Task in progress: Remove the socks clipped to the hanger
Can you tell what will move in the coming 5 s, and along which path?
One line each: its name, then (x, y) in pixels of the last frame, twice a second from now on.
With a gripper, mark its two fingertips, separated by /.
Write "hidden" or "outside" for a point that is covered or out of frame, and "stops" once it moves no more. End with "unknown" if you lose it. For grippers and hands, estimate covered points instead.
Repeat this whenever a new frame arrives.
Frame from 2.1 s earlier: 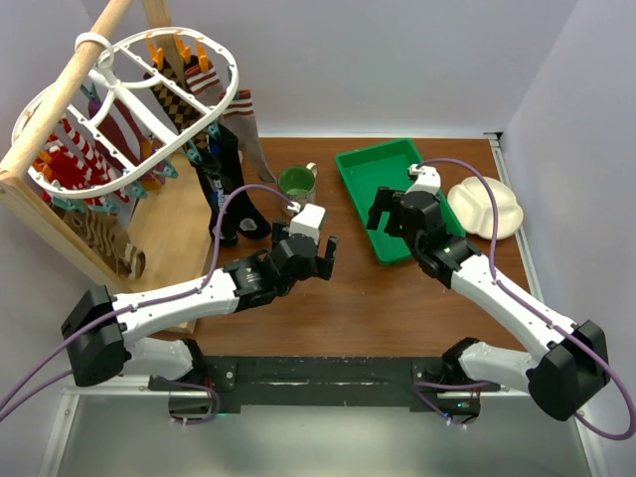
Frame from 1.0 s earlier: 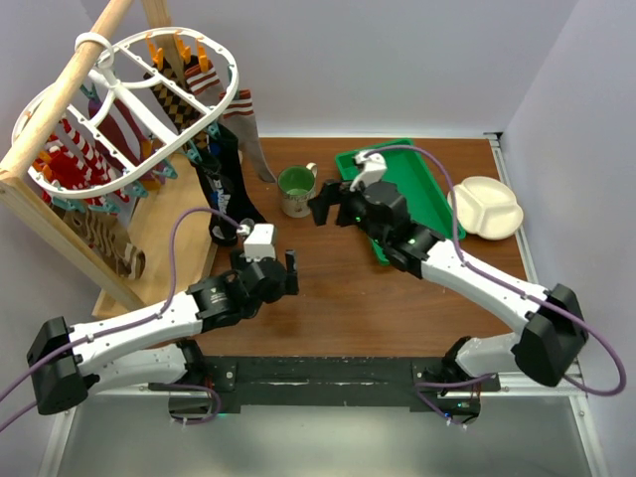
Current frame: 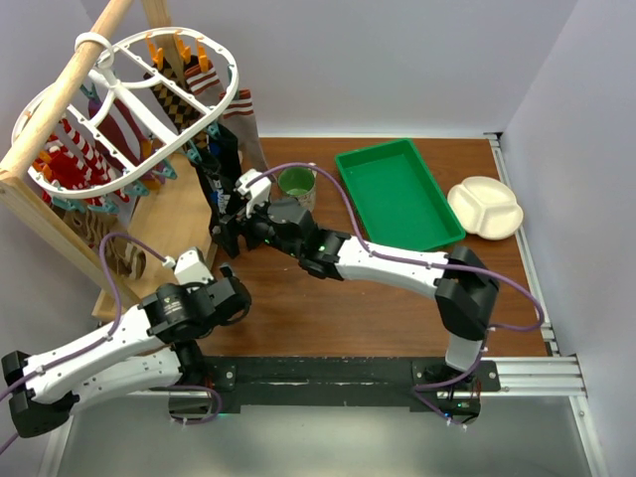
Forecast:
black sock with lettering: (215, 197) (215, 197) (221, 203) (227, 209) (223, 212) (224, 216) (225, 217) (226, 219) stops
robot's left gripper: (209, 312)/(242, 294) (214, 303)/(247, 288) (229, 280)/(261, 272) (236, 264)/(268, 263) (238, 258)/(270, 259) (248, 254)/(261, 254) (254, 254)/(255, 254) (257, 257)/(258, 257) (259, 257)/(260, 257) stops
robot's right gripper: (214, 235)/(239, 213) (214, 216)/(217, 213) (237, 202)/(237, 202) (243, 233)/(243, 233) (232, 244)/(232, 244) (230, 247)/(230, 247) (228, 248)/(232, 241) (230, 228)/(246, 207) (192, 168)/(209, 135) (183, 188)/(196, 158) (172, 178)/(187, 149)

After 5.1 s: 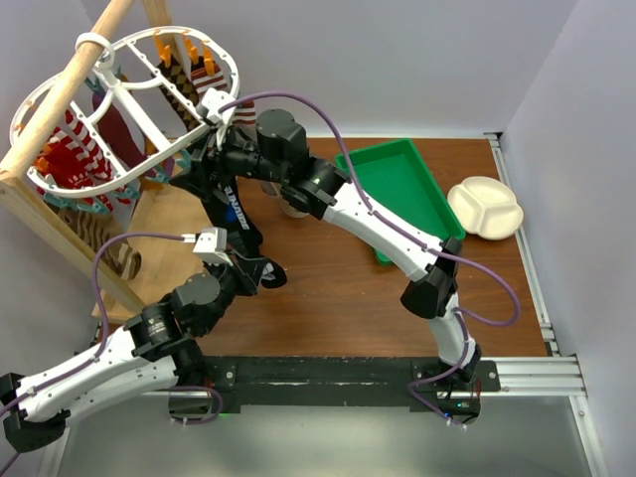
black sock with lettering: (229, 223) (239, 241) (250, 261) (256, 268) (279, 267) (324, 235) (377, 185) (399, 189) (399, 185) stops
black sock with blue marks: (230, 196) (230, 195) (231, 195) (233, 186) (234, 184) (233, 184) (231, 182) (230, 182) (230, 182) (230, 185) (231, 187)
robot's left gripper: (265, 258)/(265, 258) (265, 258)/(265, 258) (266, 261)/(266, 261) (266, 261)/(267, 261) (281, 263)/(281, 263) (341, 231)/(342, 231) (391, 170)/(391, 170) (396, 183)/(419, 193) (389, 174)/(415, 186) (328, 228)/(354, 237) (275, 281)/(299, 280)
robot's right gripper: (171, 179)/(185, 151) (167, 171)/(178, 153) (171, 159)/(174, 155) (173, 181)/(194, 155) (228, 194)/(255, 172) (362, 182)/(404, 180) (417, 189)/(459, 195) (418, 193)/(462, 198) (409, 194)/(453, 197) (333, 200)/(372, 188) (253, 208)/(281, 185)

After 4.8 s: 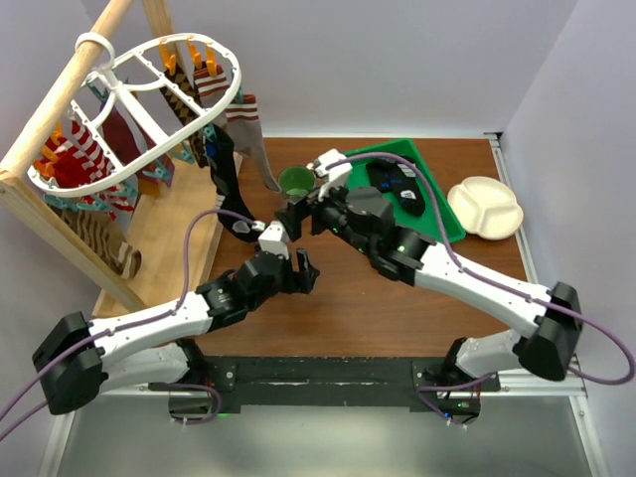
black sock with blue marks: (231, 187) (231, 188) (235, 191) (249, 200) (258, 214) (255, 222) (251, 223) (246, 224) (252, 230) stops
grey sock with red stripes: (249, 137) (249, 137) (249, 136) (251, 130) (250, 130) (246, 138) (245, 145) (243, 152) (245, 150) (246, 151) (245, 156)
robot's left gripper: (291, 266)/(316, 270) (244, 288)/(271, 279) (225, 287)/(253, 276) (224, 279)/(252, 269) (233, 263)/(260, 260) (236, 255)/(263, 257) (227, 233)/(259, 236) (220, 238)/(253, 242) (211, 233)/(244, 235) (222, 210)/(257, 214) (235, 200)/(260, 202)
robot's right gripper: (277, 211)/(307, 191) (229, 211)/(251, 187) (221, 211)/(236, 195) (238, 191)/(238, 191) (253, 222)/(253, 222) (257, 246)/(257, 246) (255, 233)/(255, 233) (254, 237)/(254, 237) (256, 249)/(256, 249) (257, 257)/(257, 257) (258, 258)/(258, 258)

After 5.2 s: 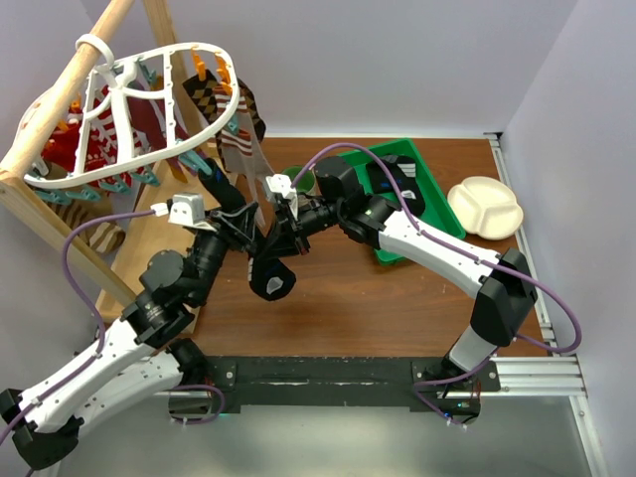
black sock with blue marks: (251, 236) (244, 235) (241, 238) (236, 241) (236, 246) (236, 248) (237, 248) (238, 250) (239, 252) (243, 256) (245, 257)
grey sock with red stripes: (244, 157) (245, 162) (241, 163) (240, 174) (241, 178) (239, 177) (235, 174) (225, 169) (226, 163) (236, 164) (239, 153)
white round clip hanger: (127, 116) (119, 117) (118, 116) (117, 114) (116, 117) (113, 120) (111, 122) (104, 130) (106, 132) (110, 124) (116, 132)
robot's left gripper: (243, 199)/(254, 200) (248, 207)/(249, 207) (246, 212)/(248, 212) (243, 218)/(245, 218) (245, 224)/(246, 225) (248, 226)/(249, 226) (251, 226)/(252, 226) (251, 226)/(252, 226) (252, 226)/(253, 226) (256, 230)/(257, 231) (257, 231)/(258, 231)
robot's right gripper: (258, 258)/(258, 258) (258, 262)/(256, 246) (253, 215)/(259, 185) (225, 164)/(230, 145) (228, 172)/(223, 159) (207, 188)/(202, 175) (196, 183)/(194, 172) (184, 185)/(185, 176) (181, 181)/(182, 175) (178, 176)/(179, 176) (182, 182)/(188, 173)

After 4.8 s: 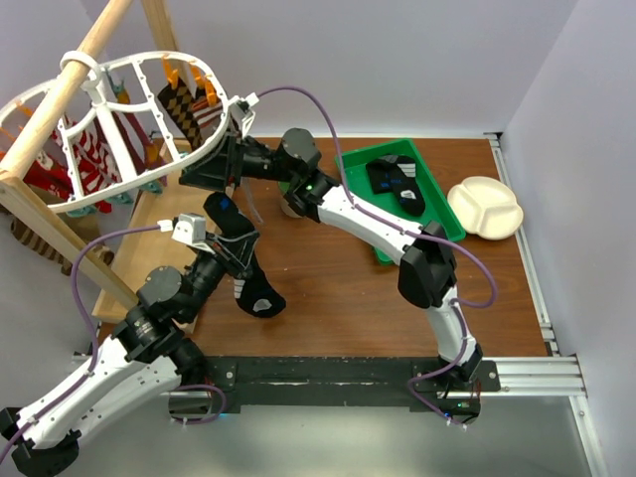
black sock with blue marks: (243, 256) (247, 258) (253, 257) (267, 255) (300, 246) (350, 221) (388, 195) (391, 197) stops
white round clip hanger: (110, 131) (124, 133) (130, 134) stops
robot's left gripper: (256, 230)/(257, 231) (260, 230)/(261, 231) (266, 231)/(267, 231) (281, 232)/(282, 233) (318, 225)/(319, 225) (376, 186)/(377, 187) (413, 162)/(414, 163) (406, 160)/(417, 165) (386, 164)/(412, 174) (389, 143)/(419, 153) (366, 180)/(393, 192)
robot's right gripper: (179, 181)/(181, 174) (191, 185)/(200, 174) (206, 198)/(222, 187) (236, 194)/(258, 182) (308, 177)/(341, 170) (373, 180)/(410, 180) (427, 180)/(464, 188) (426, 183)/(466, 190) (393, 188)/(434, 190) (383, 192)/(424, 191) (381, 192)/(421, 191)

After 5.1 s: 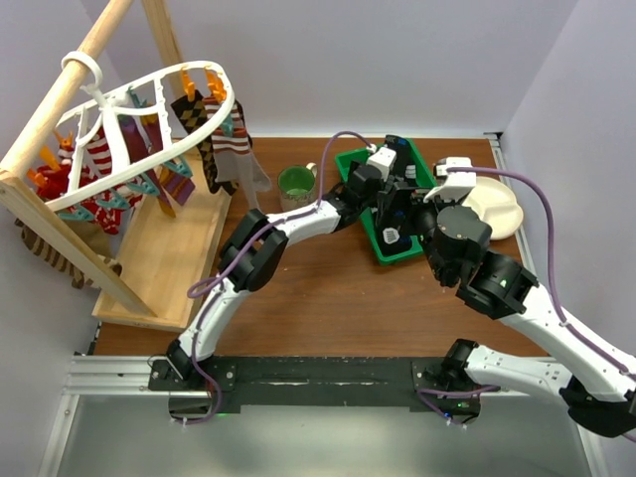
grey sock with red stripes: (238, 165) (243, 163) (241, 166) (240, 167) (238, 166) (240, 171) (243, 178) (246, 184) (246, 188) (247, 192) (248, 193)
robot's left gripper: (365, 181)/(393, 193) (363, 198)/(391, 213) (304, 263)/(331, 271) (255, 287)/(283, 282) (239, 286)/(269, 278) (231, 279)/(260, 269) (225, 265)/(254, 258) (210, 236)/(240, 228) (214, 203)/(249, 197) (240, 187)/(240, 187) (240, 188)/(240, 188)
robot's right gripper: (380, 192)/(420, 191) (359, 193)/(398, 189) (299, 191)/(331, 179) (248, 201)/(269, 184) (235, 193)/(252, 178) (237, 192)/(240, 189) (237, 205)/(237, 205) (245, 211)/(245, 211) (245, 215)/(245, 215) (244, 217)/(246, 214) (261, 215)/(272, 190)

